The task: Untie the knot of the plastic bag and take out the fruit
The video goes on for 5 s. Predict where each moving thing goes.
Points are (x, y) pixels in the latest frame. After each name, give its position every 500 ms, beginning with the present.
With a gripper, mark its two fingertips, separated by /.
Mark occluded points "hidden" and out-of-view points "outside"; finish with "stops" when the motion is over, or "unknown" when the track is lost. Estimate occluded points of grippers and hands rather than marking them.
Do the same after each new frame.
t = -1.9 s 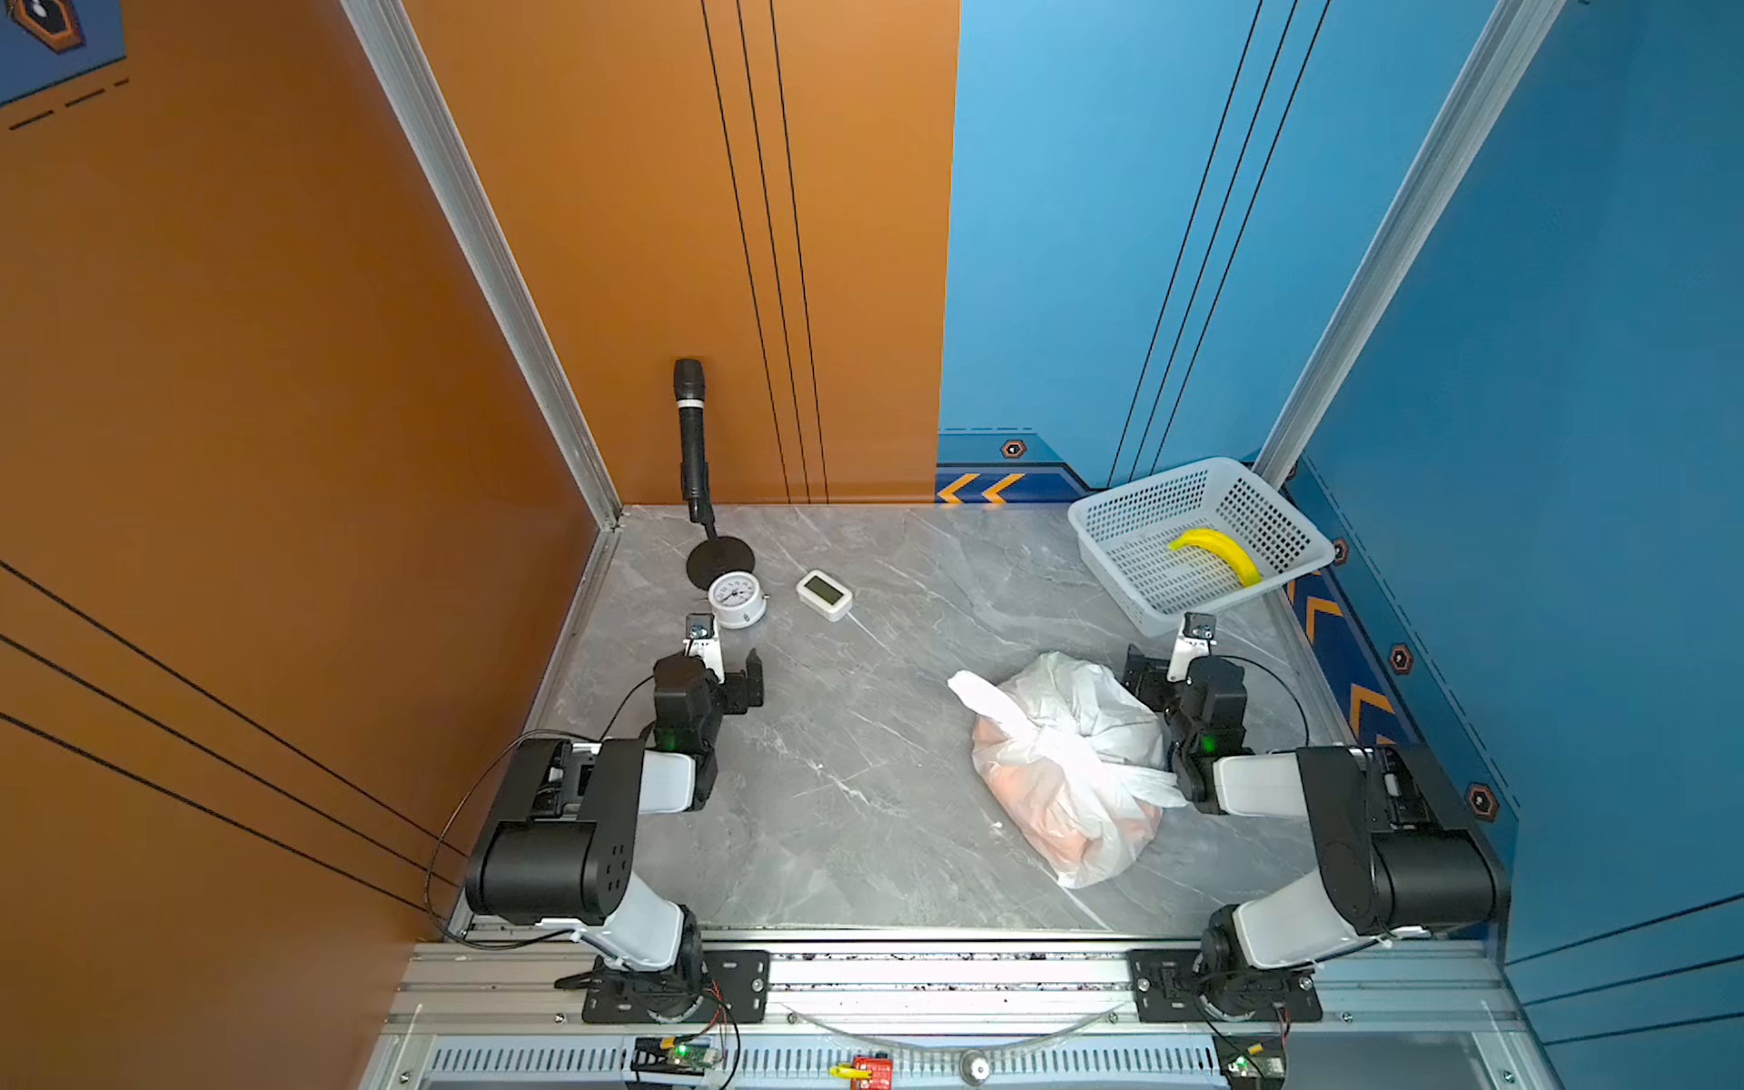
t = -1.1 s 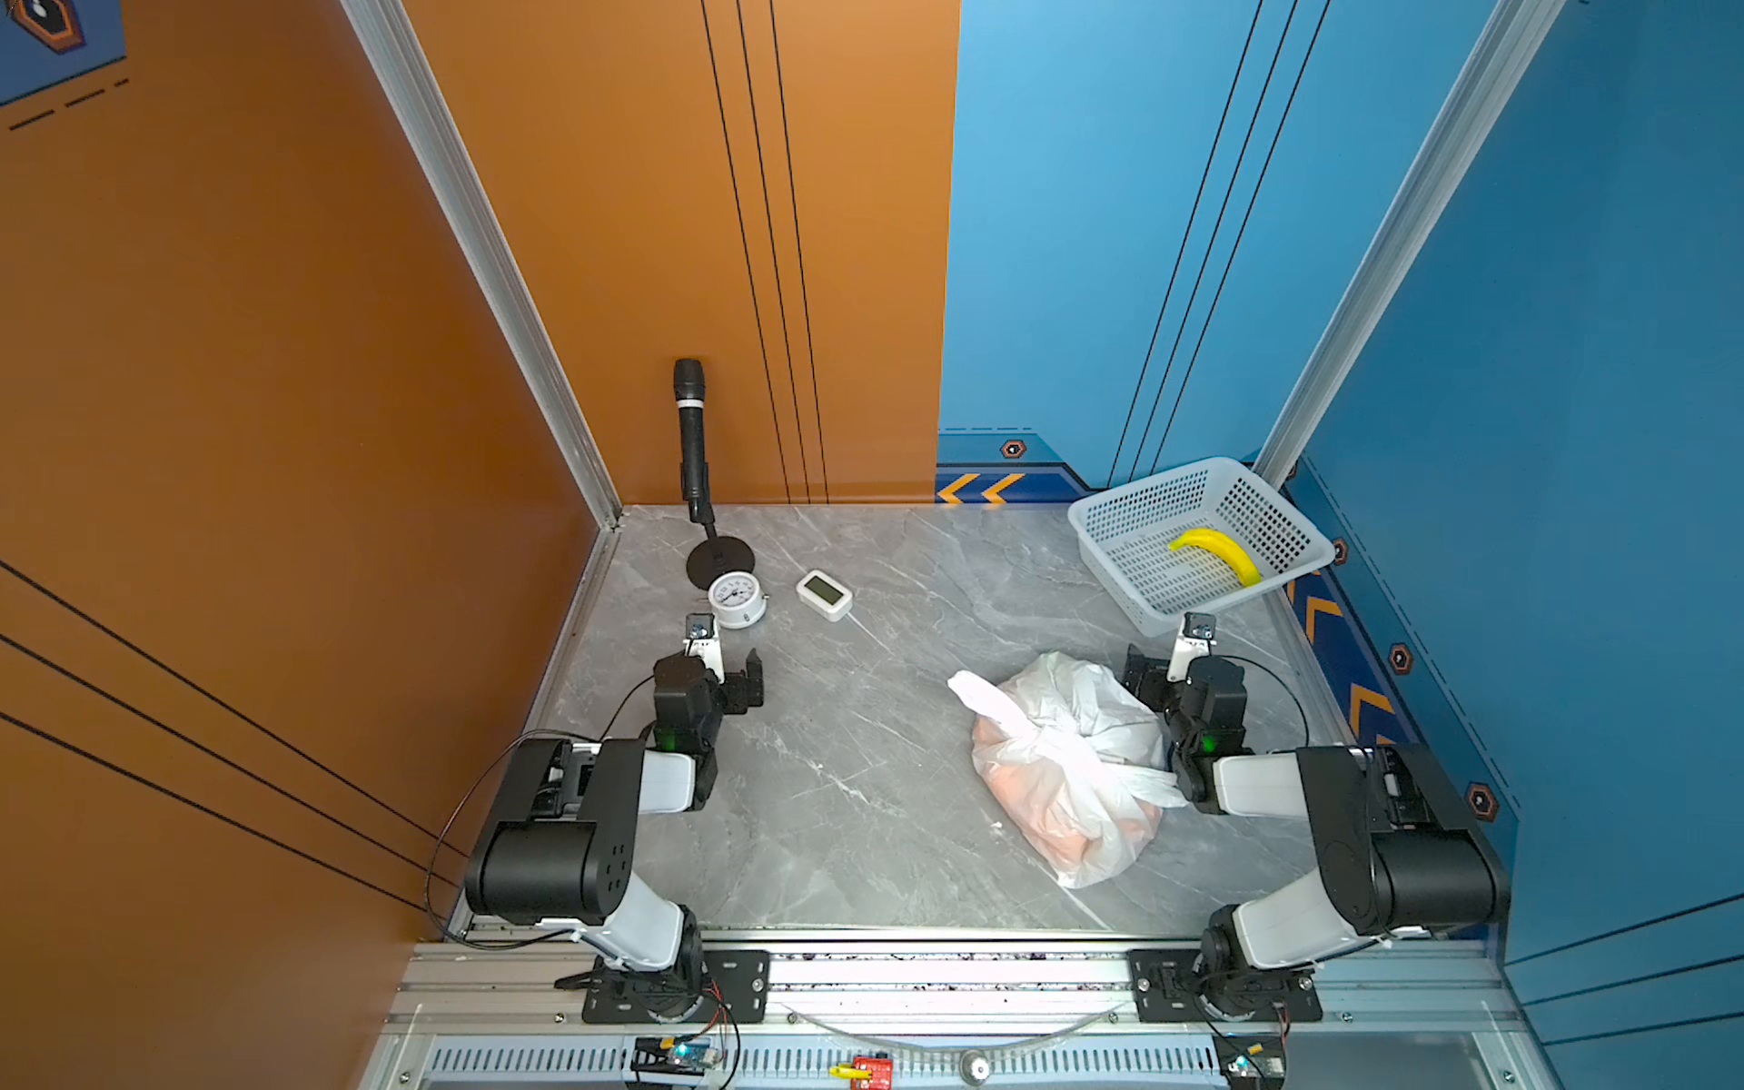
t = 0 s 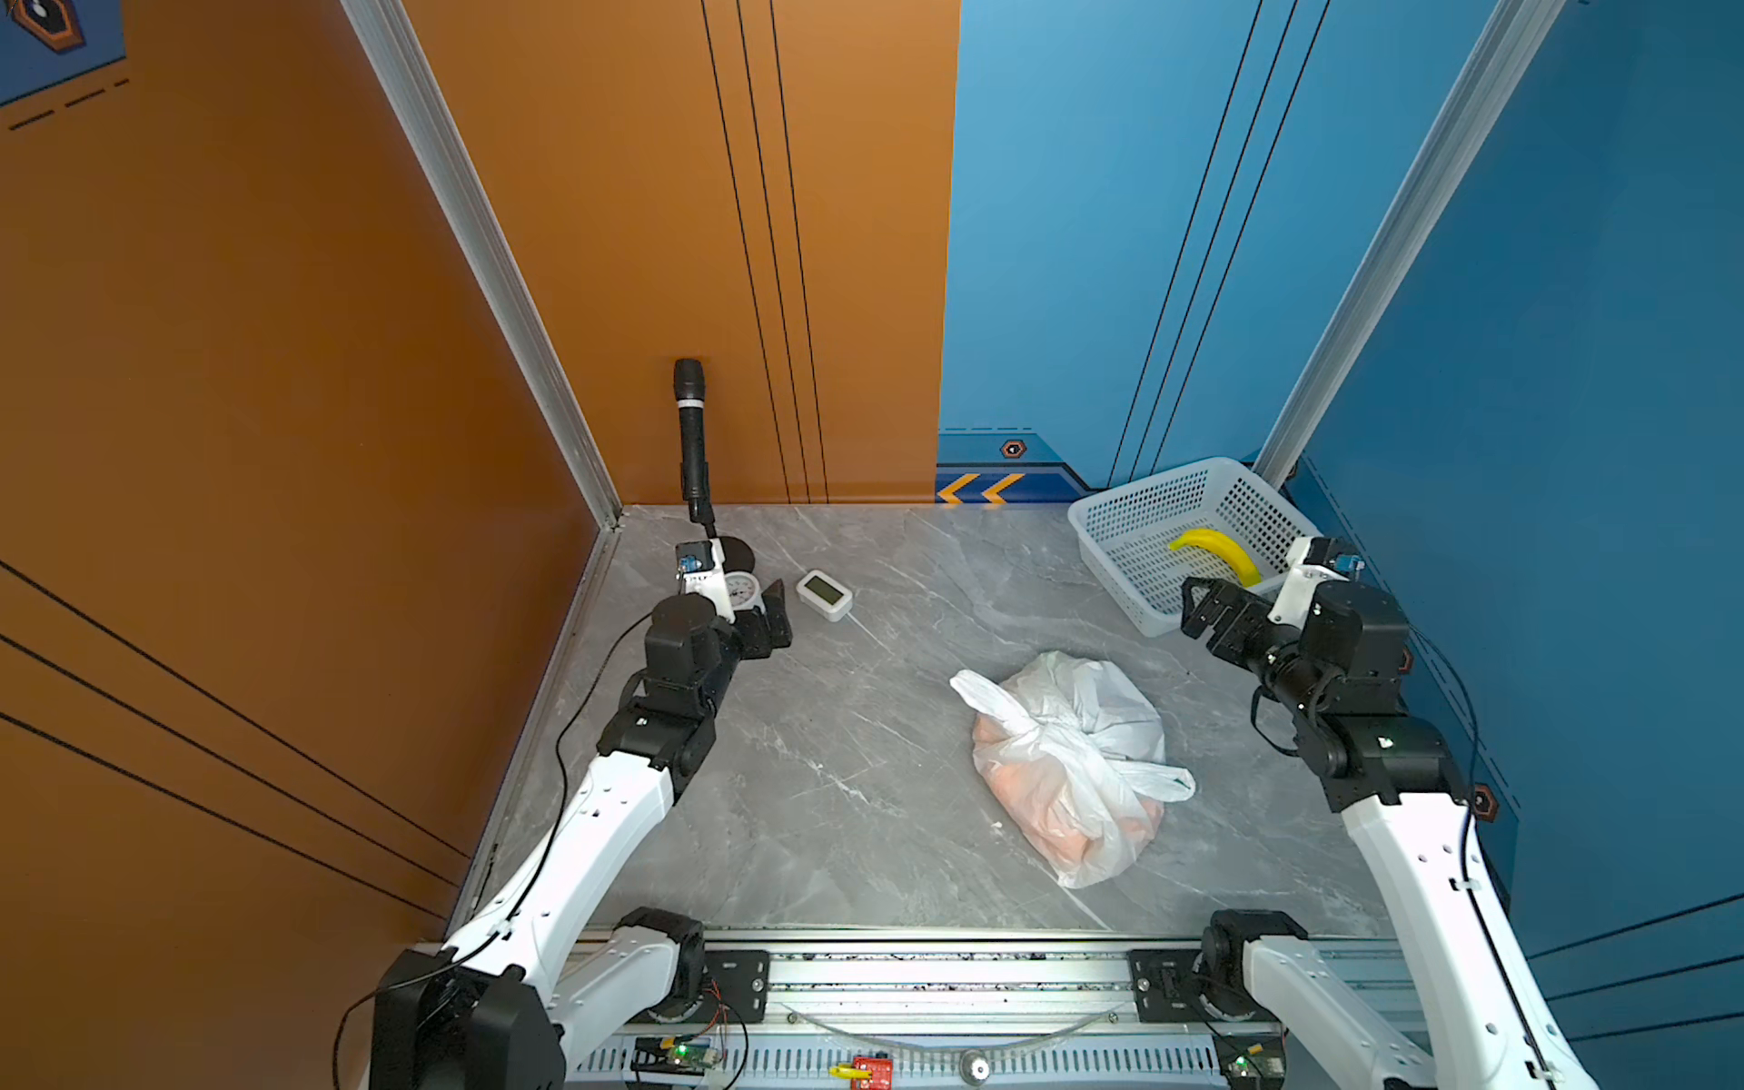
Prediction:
robot's left gripper: (712, 592)/(783, 586) (876, 645)/(944, 652) (1016, 703)/(1066, 735) (1038, 744)/(1069, 770) (1041, 757)/(1043, 759) (1015, 752)/(1017, 753) (969, 732)/(976, 737) (1003, 673)/(1034, 689) (1036, 700)/(1074, 726) (1032, 730)/(1038, 734) (1001, 712)/(1003, 713)
robot's right gripper: (1187, 584)/(1252, 614) (1112, 696)/(1159, 723) (1086, 722)/(1133, 748) (1085, 727)/(1114, 746) (1105, 731)/(1106, 732) (1136, 737)/(1138, 738) (1160, 738)/(1161, 740) (1126, 683)/(1157, 697) (1104, 734)/(1150, 742) (1112, 759)/(1123, 761) (1126, 745)/(1127, 746)

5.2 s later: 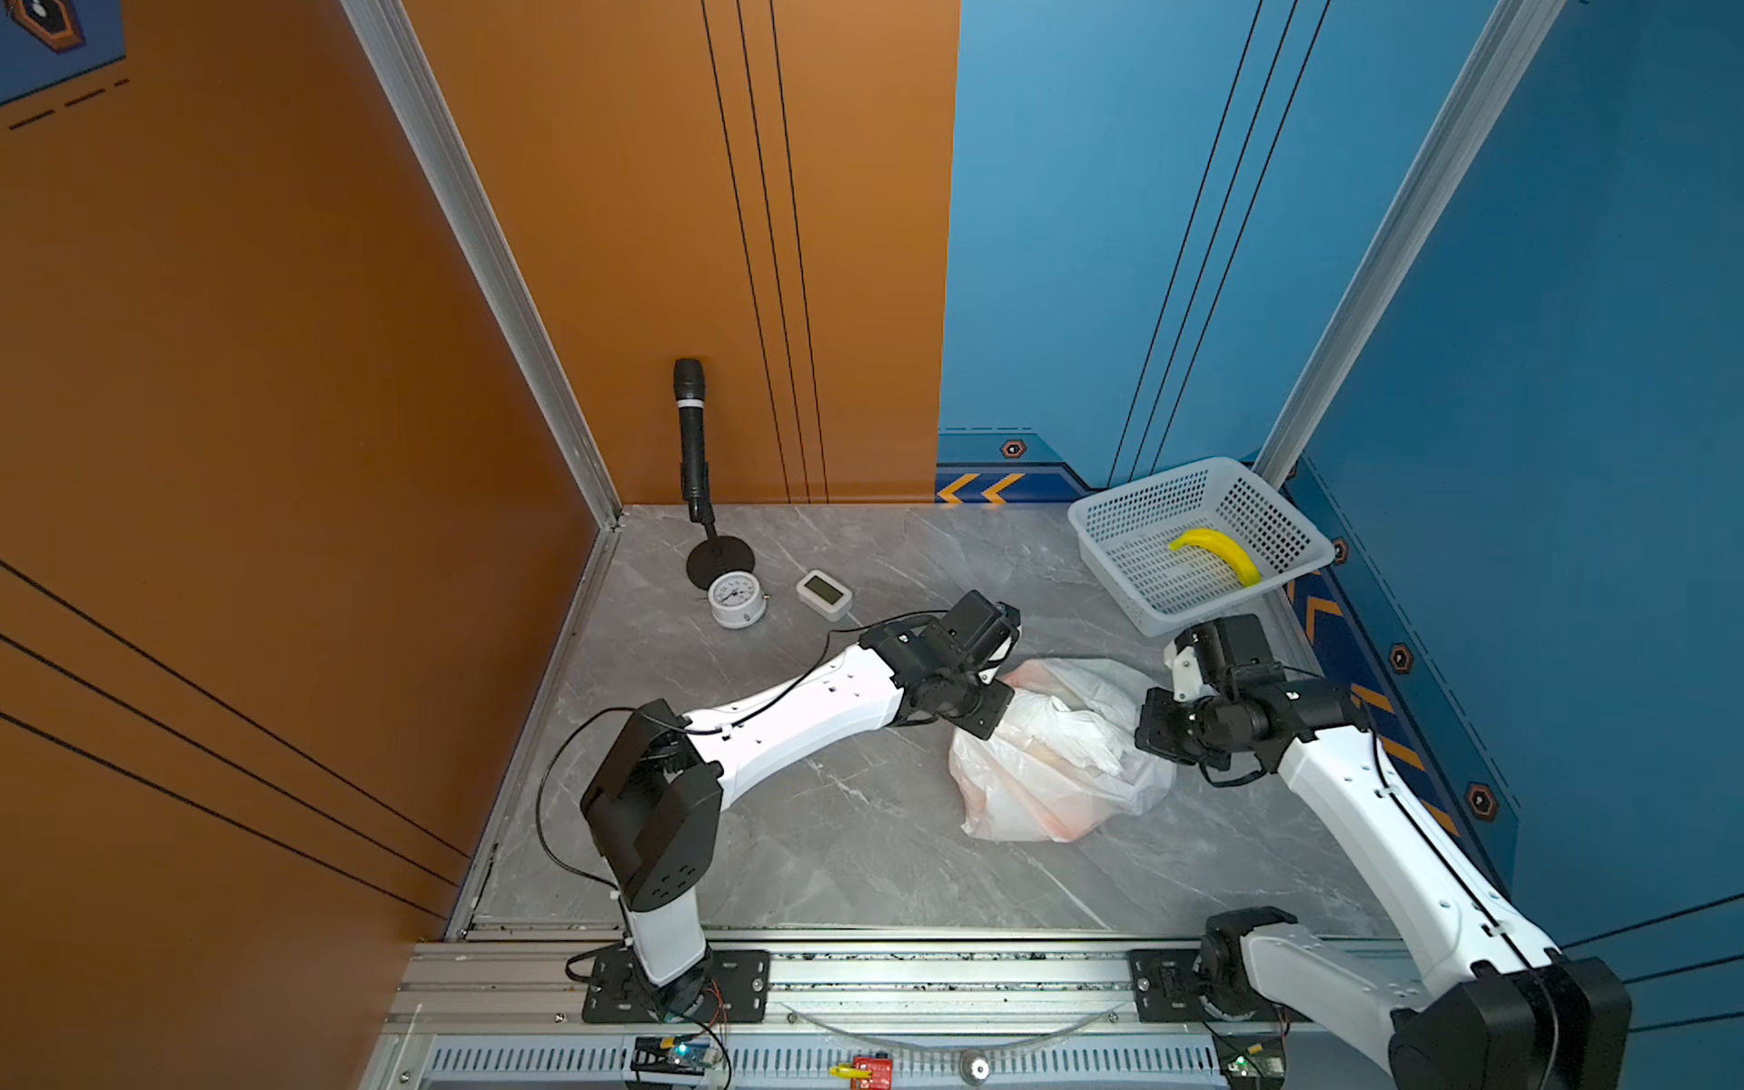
white plastic bag: (1060, 749) (1038, 736) (1037, 739) (1036, 741) (1036, 740) (1037, 723) (1044, 676) (1044, 688) stops
robot's left gripper: (985, 706)/(986, 707) (946, 674)/(949, 675) (991, 632)/(1024, 654) (1029, 639)/(1064, 676) (1032, 660)/(1047, 672) (1032, 616)/(1034, 617) (1050, 542)/(1052, 543) (1037, 550)/(1039, 550) (1003, 533)/(1046, 537) (988, 587)/(1034, 588) (1008, 618)/(1048, 617)
robot's right gripper: (1138, 736)/(1140, 736) (1176, 731)/(1177, 732) (1149, 686)/(1186, 711) (1103, 654)/(1142, 680) (1104, 662)/(1106, 663) (1121, 634)/(1122, 635) (1101, 652)/(1102, 652) (1017, 772)/(1036, 761) (1053, 691)/(1112, 674) (1102, 579)/(1149, 602) (1065, 639)/(1110, 662)

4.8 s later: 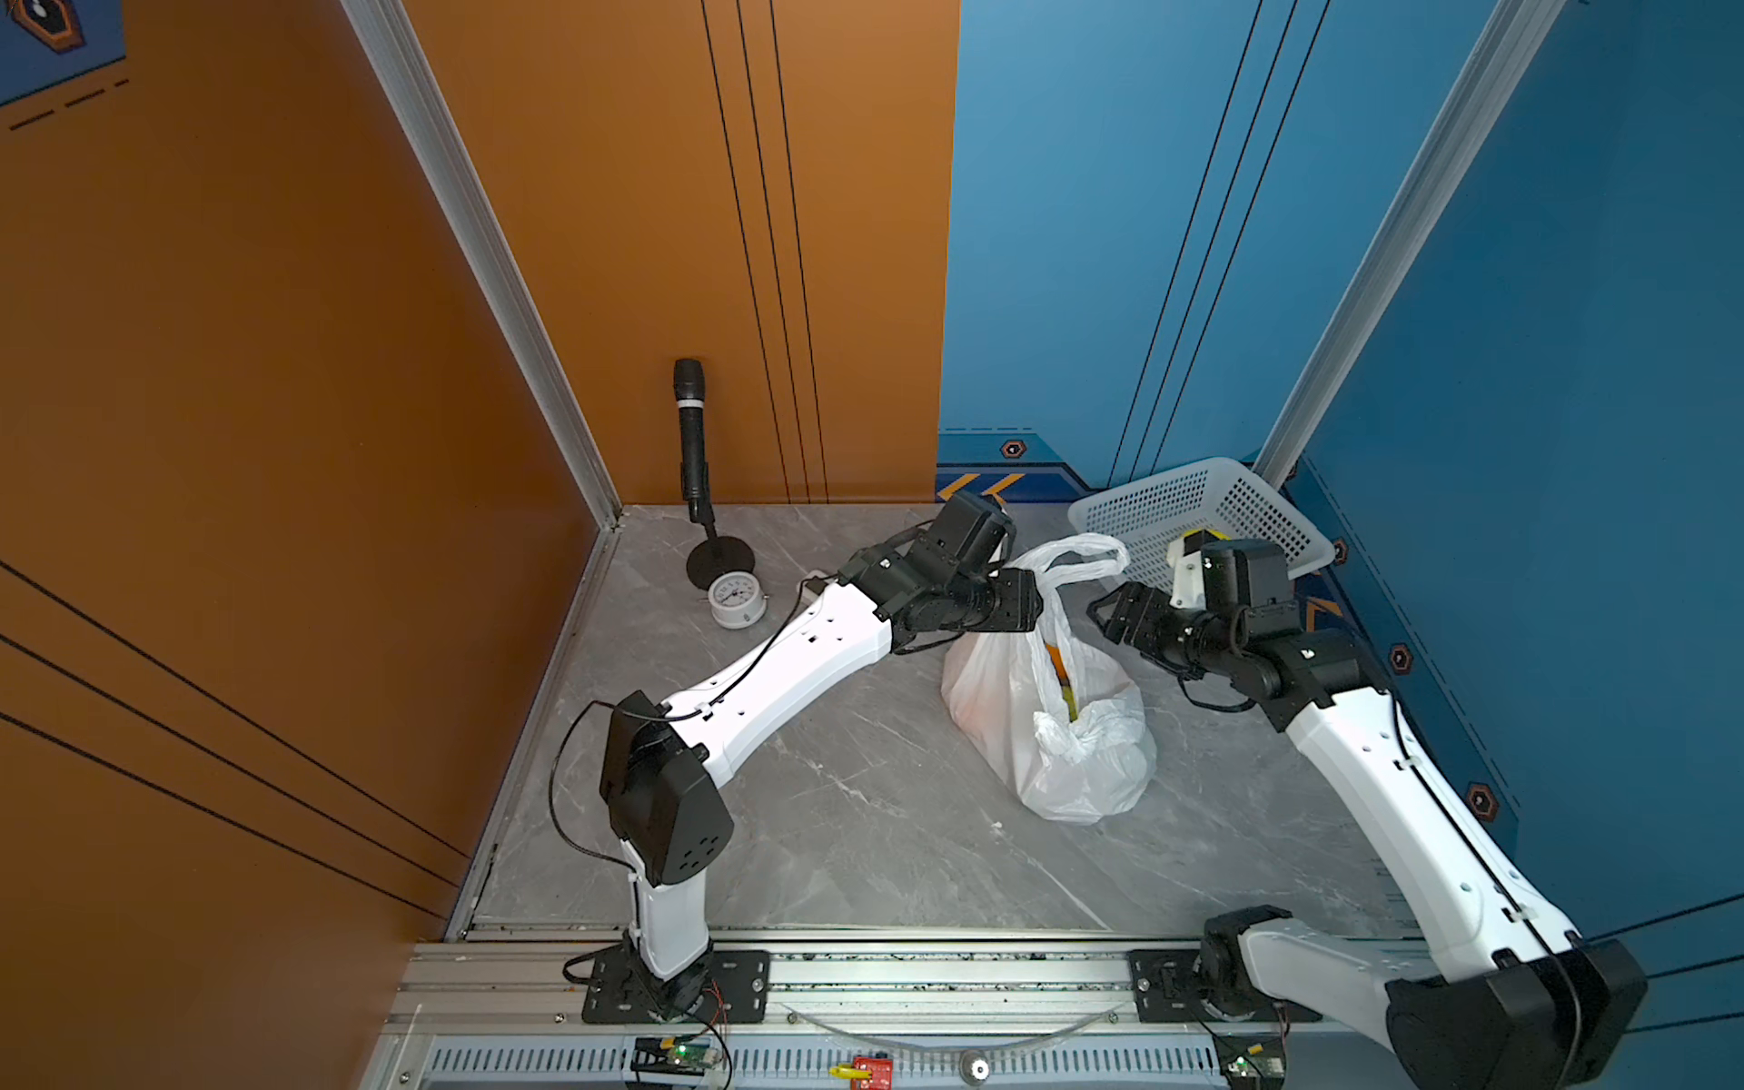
white plastic bag: (1049, 695) (1049, 698) (1046, 708) (1030, 700) (1019, 696) (1016, 695) (1016, 699) (1018, 703) (1018, 689) stops
robot's left gripper: (998, 609)/(1043, 608) (1006, 636)/(1037, 636) (960, 665)/(962, 665) (875, 673)/(876, 673) (864, 631)/(887, 631) (928, 520)/(966, 532) (1004, 570)/(1037, 592) (1024, 607)/(1046, 621) (1033, 585)/(1034, 586) (1030, 539)/(1031, 539) (1025, 535)/(1027, 535)
robot's right gripper: (1090, 609)/(1134, 634) (1047, 662)/(1081, 673) (1093, 659)/(1095, 659) (1160, 645)/(1162, 646) (1144, 618)/(1165, 636) (1111, 588)/(1144, 617) (1067, 613)/(1103, 641) (1049, 590)/(1093, 615) (1034, 596)/(1080, 617) (1018, 708)/(1061, 717) (1018, 820)/(1066, 818)

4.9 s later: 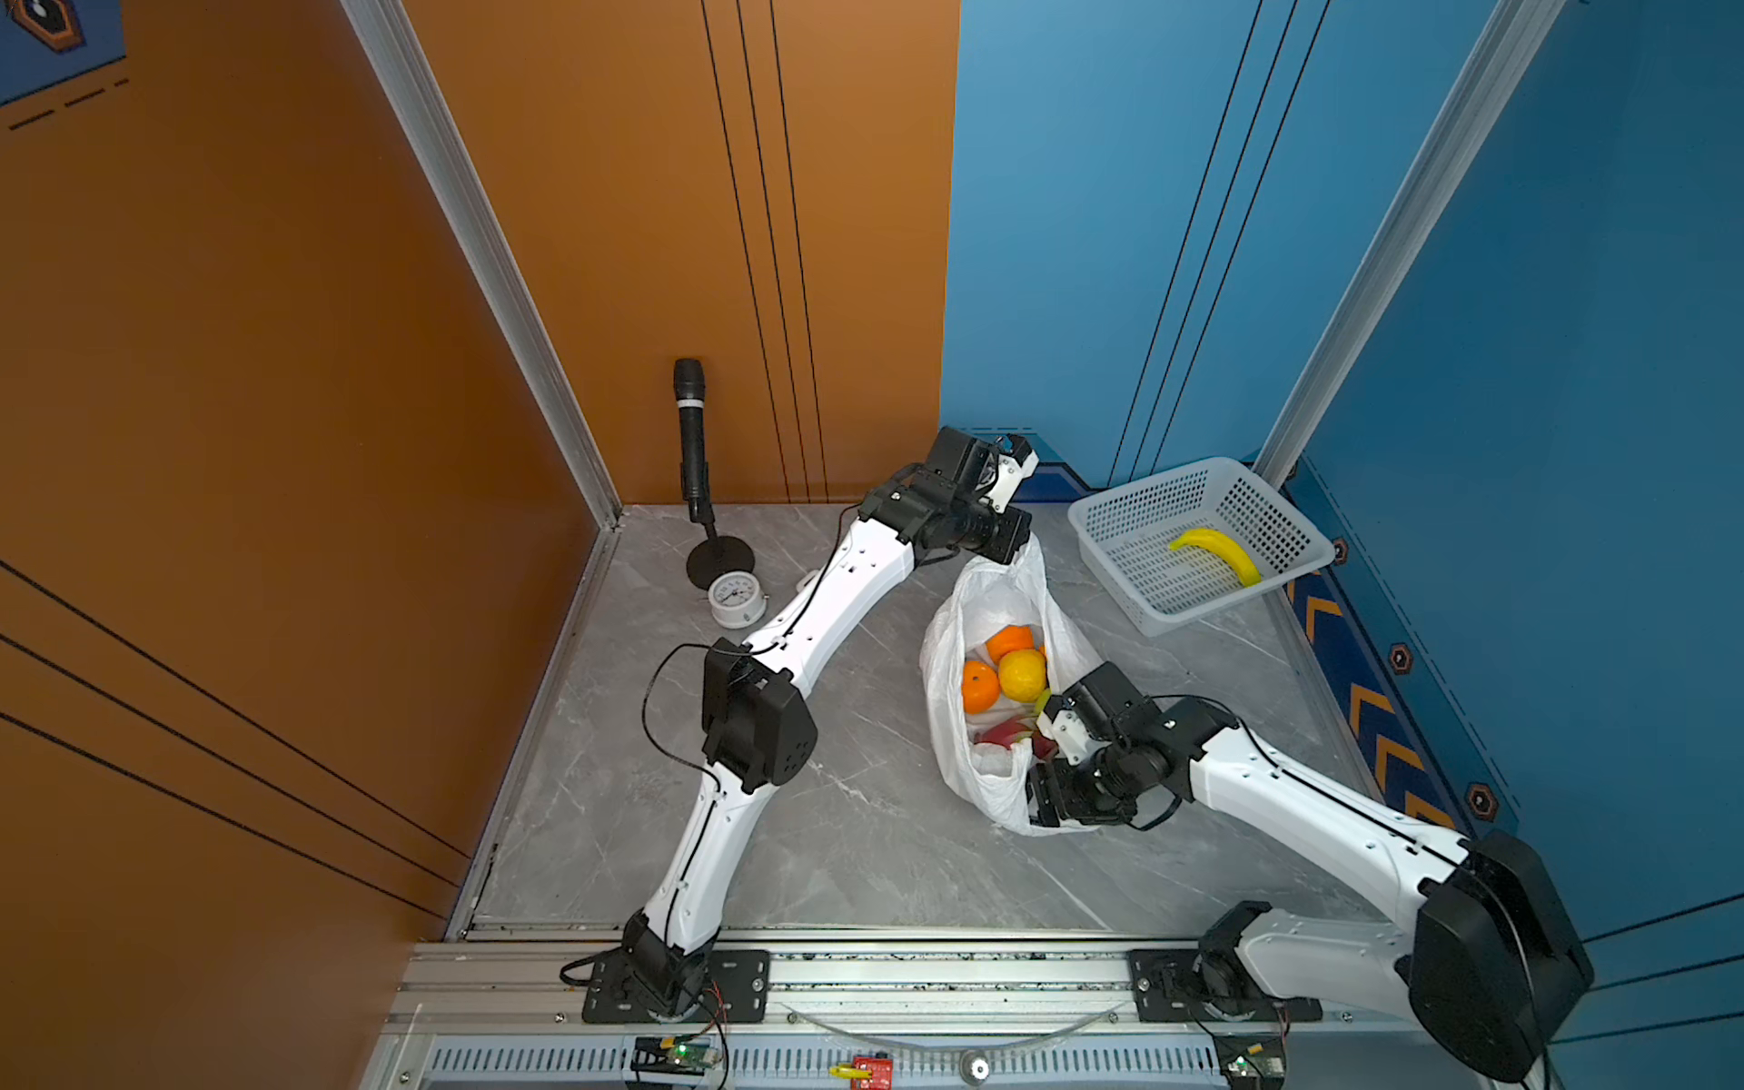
round yellow fruit: (1022, 673) (1022, 673) (1022, 673) (1022, 673) (1023, 675) (1024, 678) (1023, 682) (1022, 684) (1031, 667) (1067, 626) (1104, 591)
robot's left gripper: (1025, 535)/(1027, 535) (1000, 526)/(1028, 537) (978, 545)/(1013, 556) (1013, 643)/(1045, 659) (1013, 646)/(1058, 666) (1010, 639)/(1055, 656) (1003, 654)/(1048, 670) (1002, 667)/(1041, 681) (1010, 653)/(1050, 666) (1034, 613)/(1076, 627) (1089, 569)/(1121, 600)
robot's right gripper: (1020, 818)/(1066, 817) (1022, 757)/(1080, 754) (1054, 679)/(1114, 692) (1111, 673)/(1164, 706) (1111, 673)/(1163, 707) (1114, 671)/(1166, 707) (1120, 676)/(1172, 713) (1118, 677)/(1169, 714) (1095, 664)/(1146, 701) (1109, 610)/(1147, 656) (1098, 577)/(1121, 628)

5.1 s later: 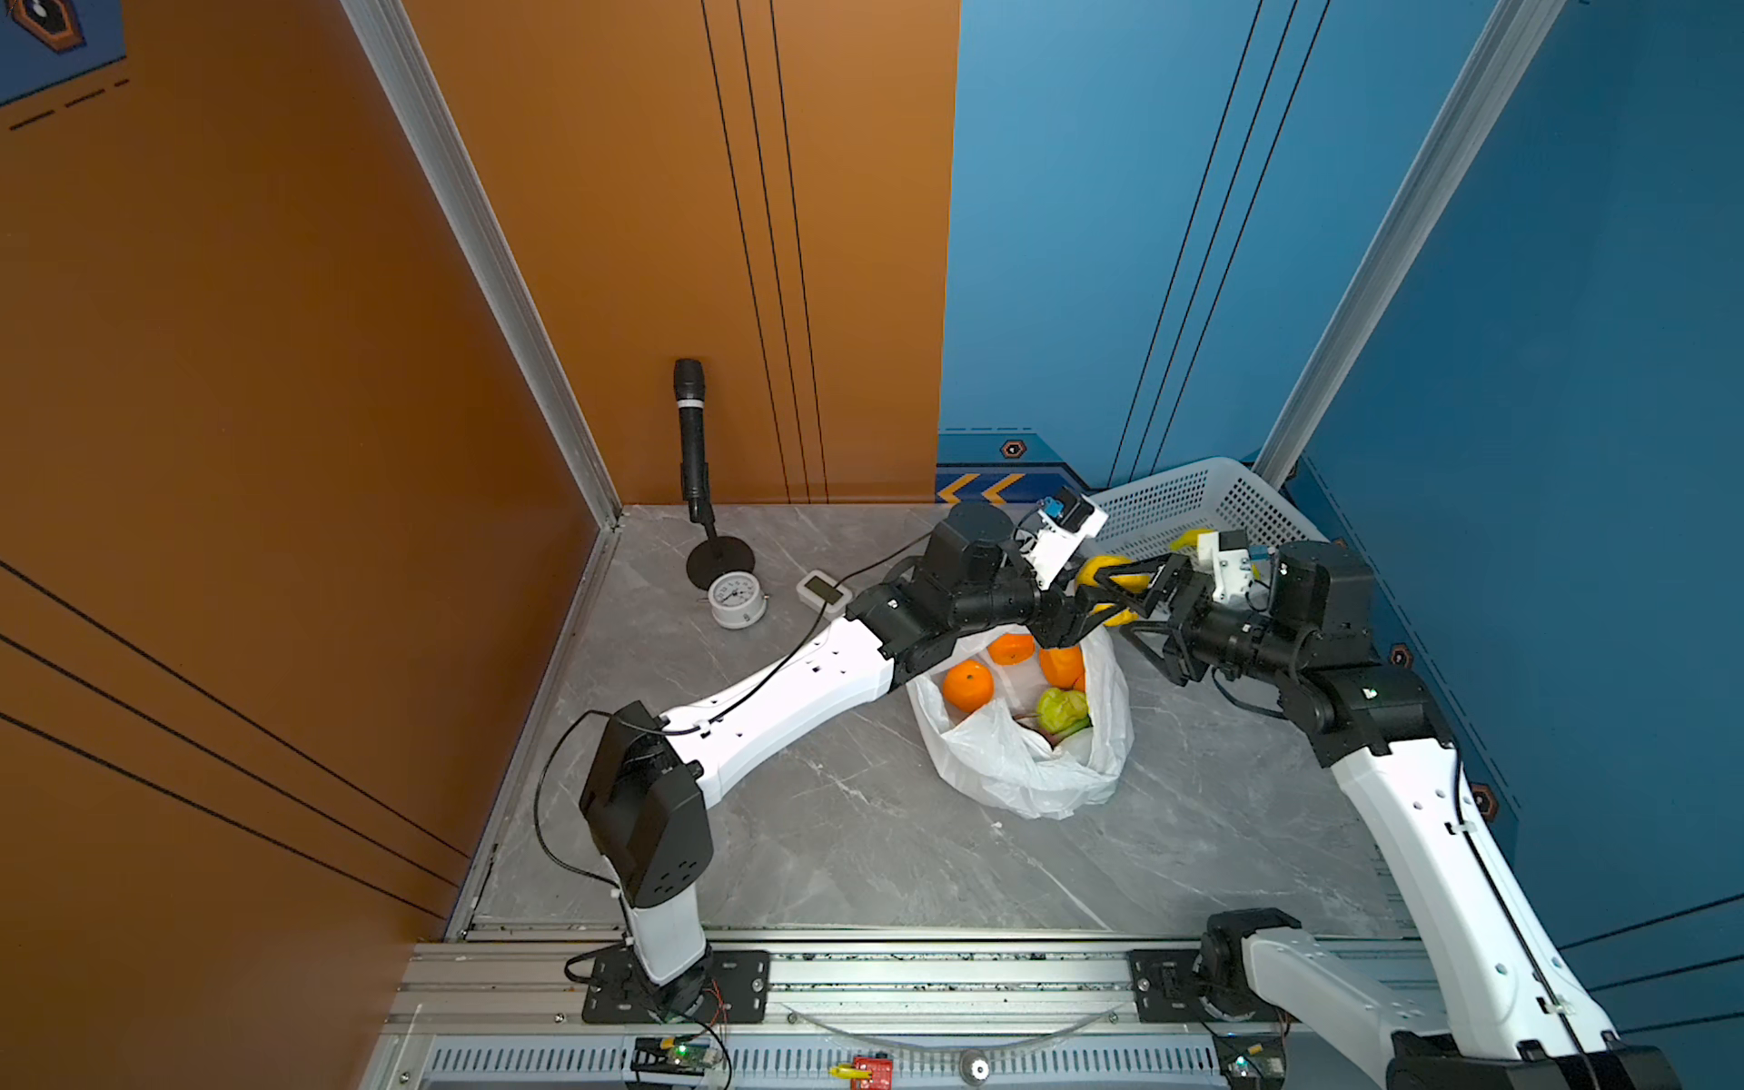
round yellow fruit: (1109, 589) (1128, 563) (1147, 538) (1151, 521) (1131, 534) (1129, 547) (1138, 542) stops
robot's left gripper: (1095, 568)/(1125, 601) (1111, 566)/(1137, 605) (1080, 531)/(1129, 597) (1055, 528)/(1107, 593) (1036, 540)/(1087, 601) (1030, 545)/(1082, 605) (1046, 566)/(1100, 626) (1036, 625)/(1082, 675) (1034, 673)/(1068, 721) stops
robot's right gripper: (1098, 575)/(1120, 626) (1103, 569)/(1117, 608) (1131, 526)/(1147, 566) (1142, 496)/(1164, 533) (1117, 513)/(1137, 546) (1111, 524)/(1139, 569) (1148, 506)/(1183, 555) (1165, 579)/(1208, 632) (1090, 706)/(1150, 740) (1111, 746)/(1179, 776) (1110, 754)/(1181, 784)

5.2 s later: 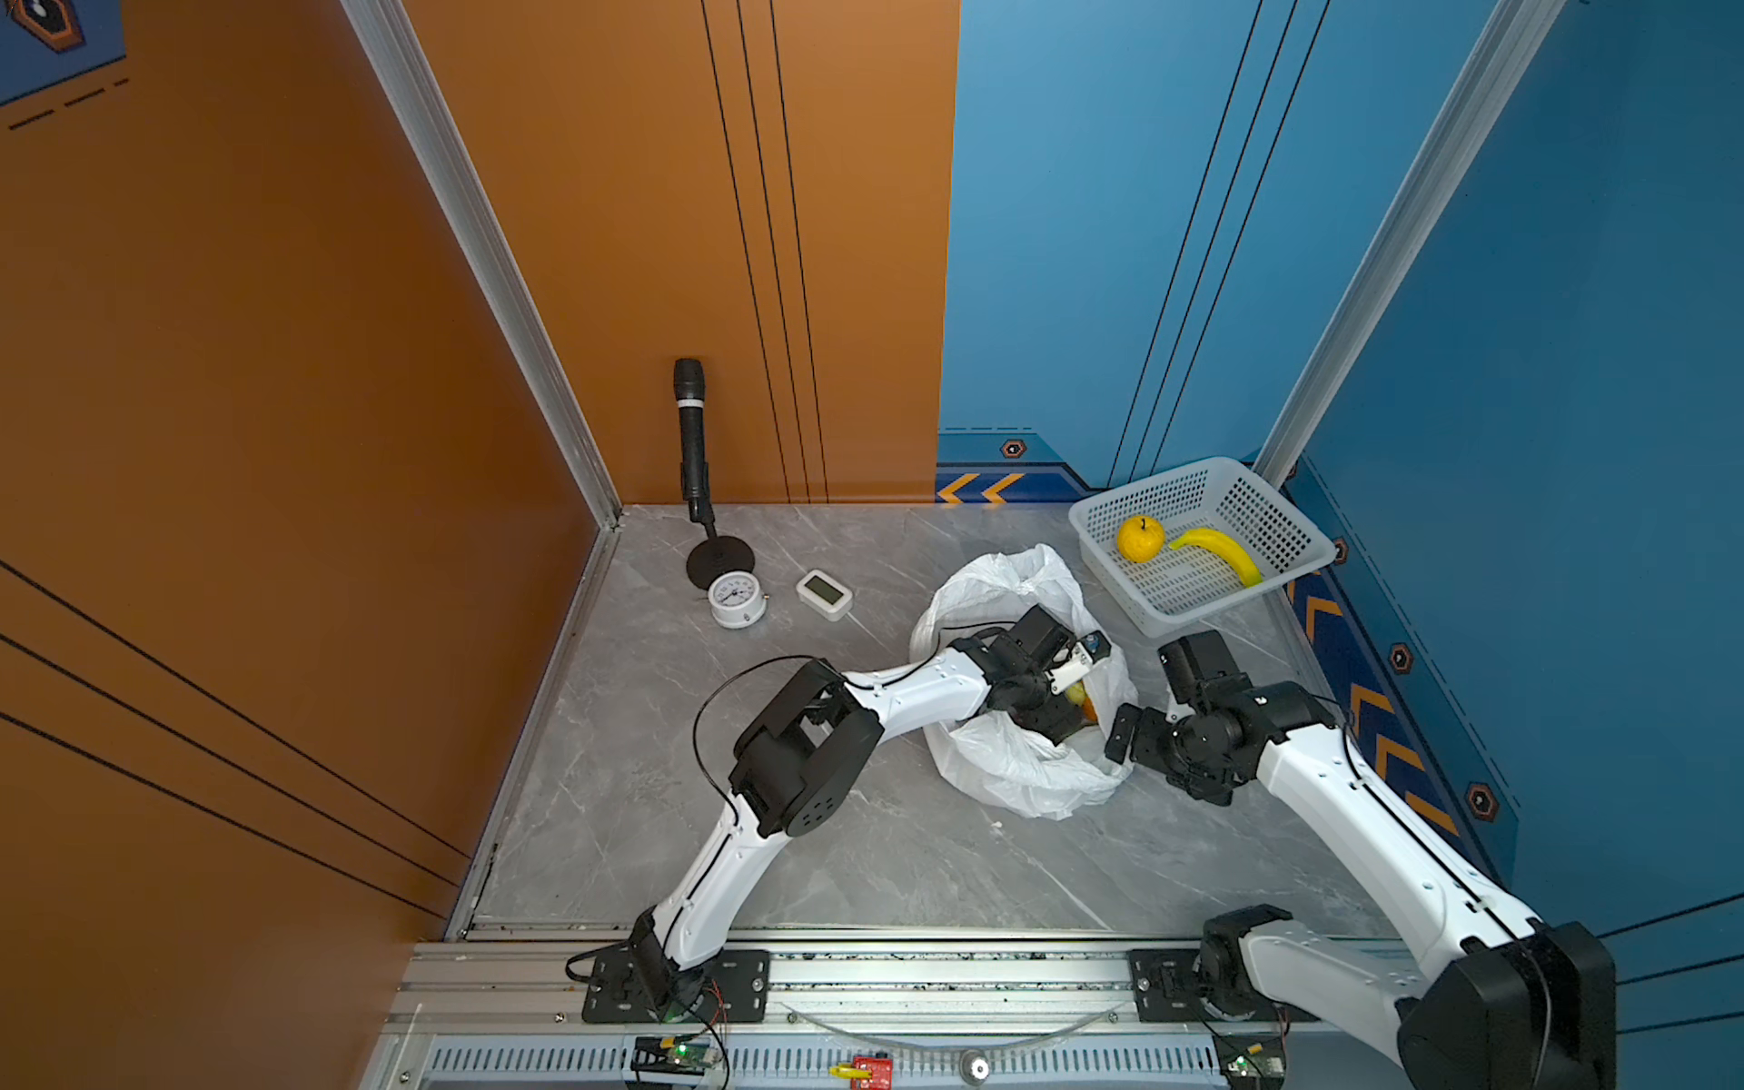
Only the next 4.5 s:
green pear: (1071, 698) (1064, 684) (1057, 670) (1066, 625) (1083, 582) (1090, 562) (1120, 534) (1171, 488) (1171, 500) (1163, 544)
robot's left gripper: (1047, 679)/(1075, 722) (1047, 685)/(1069, 715) (1038, 663)/(1062, 692) (1052, 584)/(1080, 612) (1084, 550)/(1110, 577) (1089, 547)/(1114, 575) (1074, 540)/(1117, 586) (1037, 534)/(1088, 591) (1036, 573)/(1082, 640) (1026, 591)/(1067, 663)
robot's right gripper: (1108, 750)/(1179, 780) (1095, 699)/(1159, 732) (1095, 663)/(1151, 703) (1110, 589)/(1139, 640) (1099, 537)/(1113, 584) (1076, 535)/(1089, 576) (1097, 511)/(1108, 551) (1164, 450)/(1186, 493) (1162, 464)/(1188, 506) (1151, 523)/(1182, 562)

